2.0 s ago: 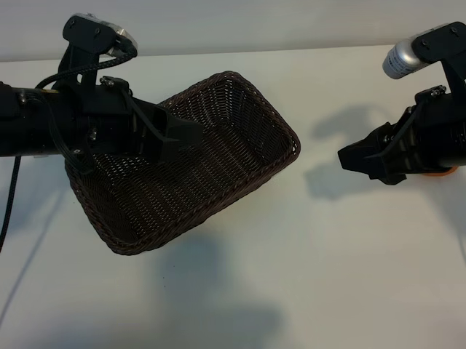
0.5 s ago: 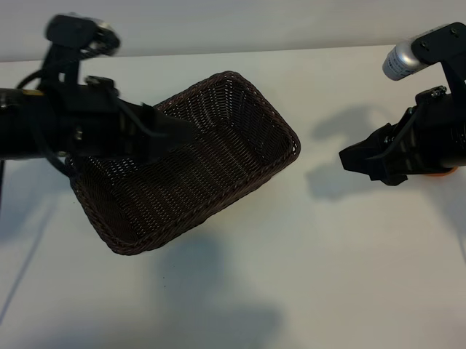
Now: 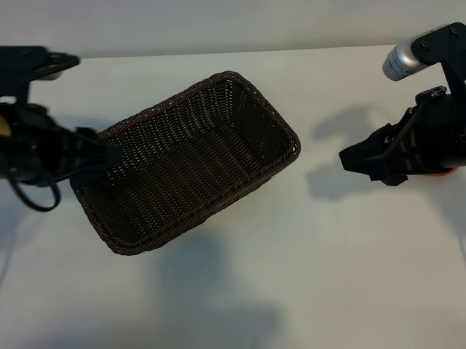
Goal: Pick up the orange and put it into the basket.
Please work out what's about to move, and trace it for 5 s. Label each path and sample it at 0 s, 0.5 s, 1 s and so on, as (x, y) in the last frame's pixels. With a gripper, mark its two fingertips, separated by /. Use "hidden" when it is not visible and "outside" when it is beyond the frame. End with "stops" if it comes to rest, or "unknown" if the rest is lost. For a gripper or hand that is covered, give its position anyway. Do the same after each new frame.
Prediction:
dark brown wicker basket: (183, 163) (183, 163) (183, 163) (183, 163) (183, 163) (183, 163) (183, 163) (183, 163) (186, 167) (183, 183) (181, 194)
robot's left gripper: (66, 156)/(106, 159) (19, 165)/(63, 154) (45, 182)/(84, 170) (67, 191)/(104, 177) (75, 208)/(110, 193) (91, 205)/(124, 190) (100, 203)/(132, 189) (101, 205)/(132, 190) (112, 202)/(135, 189) (115, 199)/(135, 189) (82, 169)/(103, 157)
robot's right gripper: (347, 159)/(378, 144) (347, 161)/(378, 145) (347, 163)/(378, 147) (347, 164)/(378, 148) (348, 170)/(378, 153) stops

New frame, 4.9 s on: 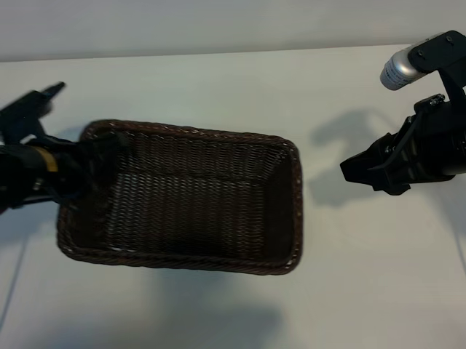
dark brown wicker basket: (181, 196) (181, 184) (182, 171) (187, 148) (212, 124) (237, 133) (254, 138) (256, 139) (258, 139) (262, 141) (262, 141)
robot's left gripper: (92, 175)/(113, 163) (77, 164)/(98, 151) (85, 152)/(104, 138) (89, 135)/(106, 120) (118, 109)/(135, 93) (149, 123)/(165, 108) (171, 138)/(185, 122) (171, 138)/(185, 123) (172, 138)/(186, 123) (173, 139)/(195, 115) (146, 120)/(172, 97)

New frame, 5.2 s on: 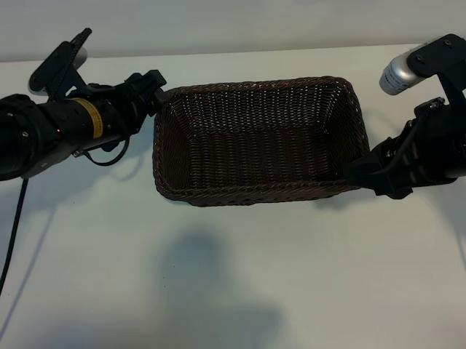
robot's left gripper: (139, 118)/(166, 95) (128, 99)/(156, 79) (109, 79)/(140, 63) (70, 69)/(106, 55) (33, 86)/(76, 79) outside outside outside outside outside outside

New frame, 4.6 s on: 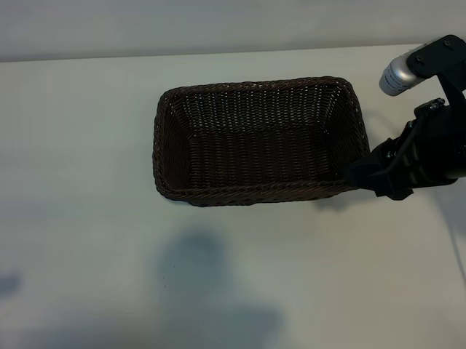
orange: hidden hidden hidden hidden hidden (432, 150) (432, 150) (432, 150) (432, 149) (432, 148) (439, 132)
robot's right gripper: (350, 176)/(380, 159) (350, 177)/(380, 159) (350, 177)/(380, 160) (350, 177)/(380, 160) (353, 171)/(384, 154) (401, 141)/(440, 129) (402, 126)/(441, 117) (423, 128)/(462, 125) (409, 147)/(439, 145) (420, 145)/(425, 145) (431, 122)/(436, 121)

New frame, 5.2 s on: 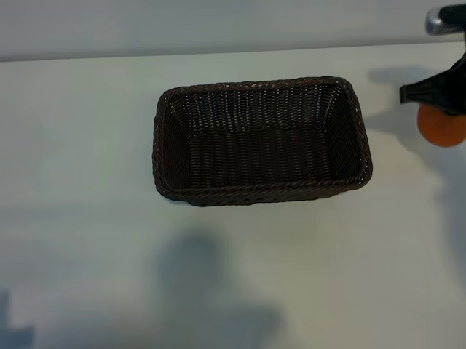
orange: (446, 118) (423, 109) (330, 105) (306, 128) (282, 151) (276, 157) (273, 160) (269, 162) stops
robot's right gripper: (446, 105)/(452, 105) (425, 93)/(431, 92) (329, 95)/(334, 93) (278, 128)/(282, 126) (268, 149)/(272, 147) (266, 155)/(273, 151) (255, 165)/(290, 144) (269, 99)/(306, 82) (352, 75)/(390, 65) (440, 66)/outside (462, 49)/outside

